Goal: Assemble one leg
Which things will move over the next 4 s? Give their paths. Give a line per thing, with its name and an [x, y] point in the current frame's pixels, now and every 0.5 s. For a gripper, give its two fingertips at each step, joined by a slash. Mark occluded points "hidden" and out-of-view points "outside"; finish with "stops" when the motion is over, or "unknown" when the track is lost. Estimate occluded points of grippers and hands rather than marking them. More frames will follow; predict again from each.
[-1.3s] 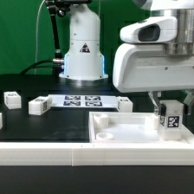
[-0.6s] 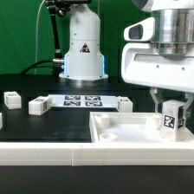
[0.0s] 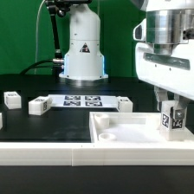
white table leg with tags: [173, 120] [173, 120] [173, 120] [173, 120] [173, 120] [173, 120] [173, 120] [163, 120] [164, 119]
white square tabletop: [137, 129] [137, 129] [137, 129] [137, 129] [137, 129] [137, 129] [136, 129] [129, 127] [131, 128]
gripper: [166, 113]/[176, 117] [166, 112]/[177, 118] [156, 112]/[190, 120] [157, 113]/outside [157, 115]/outside [164, 116]/[185, 114] [164, 115]/[182, 115] [156, 114]/[173, 116] [146, 111]/[176, 118]

